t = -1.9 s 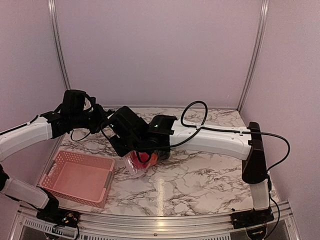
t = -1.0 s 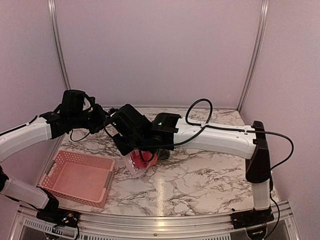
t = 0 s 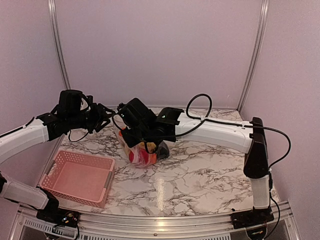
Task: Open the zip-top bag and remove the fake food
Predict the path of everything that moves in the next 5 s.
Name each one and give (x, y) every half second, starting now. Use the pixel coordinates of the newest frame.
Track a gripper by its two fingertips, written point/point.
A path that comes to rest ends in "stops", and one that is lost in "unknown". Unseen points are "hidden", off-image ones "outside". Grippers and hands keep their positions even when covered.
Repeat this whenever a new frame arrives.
clear zip-top bag of fake food: (142, 144) (146, 136) (155, 125) (170, 120) (162, 139) (159, 145) (159, 146) (158, 146) (157, 147) (154, 147) (151, 147)
red fake apple: (139, 157) (145, 147) (158, 133) (174, 128) (160, 146) (155, 152) (155, 153) (155, 155) (154, 155) (152, 156) (150, 156)
pale yellow fake pear: (131, 149) (137, 141) (148, 129) (167, 122) hidden hidden hidden hidden hidden (145, 147) (144, 148)
yellow fake bell pepper: (147, 145) (155, 137) (167, 129) (182, 121) (169, 134) (163, 138) (163, 138) (162, 139) (161, 140) (159, 141) (156, 142)
robot's left gripper: (110, 121)/(115, 113) (110, 120)/(116, 109) (112, 120)/(118, 110) (116, 119)/(122, 110) (125, 130)/(130, 124) (123, 142)/(128, 137) (126, 139)/(131, 132) (130, 140)/(133, 136) (128, 142)/(128, 142) (119, 142)/(119, 142) (113, 141)/(115, 140)
robot's right gripper: (131, 132)/(131, 132) (139, 117)/(139, 117) (163, 95)/(163, 95) (174, 88)/(174, 88) (140, 120)/(140, 120) (129, 130)/(131, 129) (131, 131)/(131, 131) (131, 133)/(131, 133) (135, 131)/(135, 131) (138, 133)/(138, 133) (136, 134)/(136, 134)

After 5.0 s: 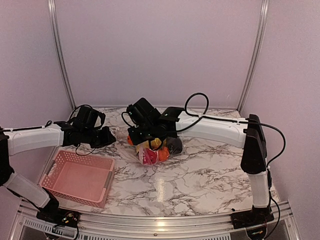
red fake apple: (150, 157) (149, 156) (149, 157) (149, 159) (151, 160) (151, 160) (151, 161) (151, 161) (150, 162) (149, 163) (147, 164)
robot's left gripper: (112, 140)/(115, 139) (119, 138)/(122, 137) (131, 148)/(134, 146) (134, 151)/(138, 149) (135, 153)/(140, 151) (135, 154)/(141, 152) (136, 154)/(141, 152) (136, 154)/(142, 152) (137, 158)/(144, 156) (141, 160)/(150, 158) (138, 161)/(151, 158)
robot's right gripper: (136, 134)/(136, 134) (132, 132)/(132, 132) (128, 135)/(136, 132) (145, 140)/(154, 136) (152, 148)/(158, 146) (152, 150)/(157, 149) (152, 155)/(157, 154) (152, 156)/(156, 154) (153, 155)/(157, 154) (157, 156)/(159, 155) (156, 160)/(158, 160)

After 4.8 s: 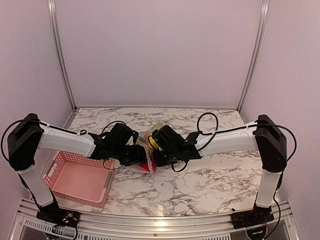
clear zip-top bag of fake food: (155, 150) (155, 150) (155, 149) (155, 149) (155, 149) (152, 149) (151, 150) (149, 152) stops
red fake apple: (147, 164) (146, 165) (146, 166) (146, 166) (142, 164) (133, 159) (116, 153) (98, 159) (87, 170) (84, 174) (83, 175)
robot's left gripper: (139, 161)/(151, 158) (138, 162)/(151, 159) (139, 162)/(151, 159) (139, 161)/(150, 159) (136, 158)/(147, 156) (126, 153)/(139, 152) (111, 148)/(124, 146) (82, 159)/(94, 154) (75, 170)/(86, 164) (74, 171)/(87, 164) (73, 168)/(90, 158)
robot's right gripper: (156, 159)/(159, 158) (154, 163)/(158, 162) (154, 164)/(158, 162) (155, 162)/(160, 160) (158, 158)/(163, 157) (158, 156)/(163, 155) (158, 156)/(164, 154) (156, 155)/(162, 153) (153, 151)/(158, 150) stops

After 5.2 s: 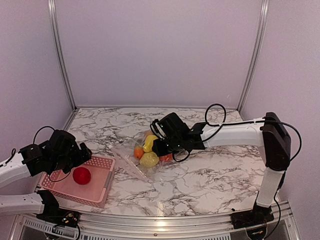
robot's left gripper: (75, 162)/(91, 152) (97, 160)/(108, 155) (122, 162)/(127, 161) (128, 161)/(133, 160) (120, 161)/(123, 160) (127, 161)/(130, 161) (133, 163)/(138, 162) (134, 165)/(142, 164) (137, 166)/(143, 166) (139, 169)/(145, 169) (140, 171)/(144, 171)
robot's right gripper: (153, 149)/(158, 148) (149, 144)/(154, 143) (150, 149)/(155, 148) (153, 152)/(157, 151) stops

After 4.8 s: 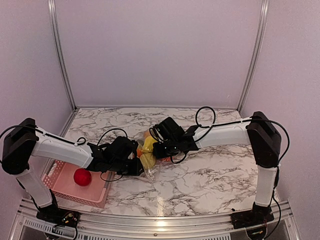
red fake apple: (82, 177) (82, 177) (82, 177) (82, 177) (82, 177) (82, 177) hidden (67, 176) stops
pale yellow fake pear: (147, 160) (146, 159) (142, 158) (132, 158) (120, 159) (102, 164) (90, 173) (83, 167) (84, 169) (86, 172) (84, 172)
yellow fake bell pepper: (150, 145) (152, 144) (154, 145) (154, 148) (155, 150) stops
robot's left gripper: (139, 170)/(144, 170) (142, 171)/(142, 171) (138, 165)/(139, 165) (129, 165)/(130, 165) (113, 169)/(113, 169) (97, 175)/(97, 175) (88, 182)/(89, 181) (83, 174)/(86, 173) (80, 164)/(90, 159) (98, 161)/(109, 158) (132, 170)/(139, 169)
robot's right gripper: (154, 153)/(158, 152) (155, 154)/(159, 153) (162, 156)/(167, 155) (163, 155)/(167, 154) (162, 150)/(166, 149) (162, 149)/(166, 148) (161, 146)/(166, 146) (161, 146)/(165, 146) (159, 145)/(164, 144) (156, 138)/(160, 137) (156, 142)/(161, 140)

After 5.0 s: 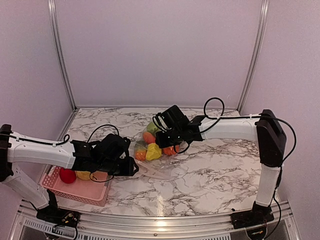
yellow fake bell pepper: (154, 151) (154, 151) (154, 151) (154, 153) (153, 156) (152, 158) (151, 158) (151, 158) (150, 158) (150, 157) (146, 156)
robot's left gripper: (131, 169)/(138, 169) (141, 168)/(146, 168) (140, 166)/(148, 165) (142, 164)/(149, 164) (141, 164)/(150, 163) (143, 164)/(154, 164) (143, 165)/(156, 166) (141, 165)/(158, 165) (140, 163)/(156, 164) (141, 163)/(154, 165) (141, 160)/(154, 162)
robot's right gripper: (156, 142)/(161, 140) (154, 143)/(158, 142) (154, 143)/(158, 142) (155, 136)/(159, 135) (156, 145)/(160, 144) (154, 150)/(159, 148) (153, 151)/(158, 149) (154, 155)/(159, 153) (154, 157)/(160, 155) (153, 157)/(159, 155) (155, 155)/(161, 153)

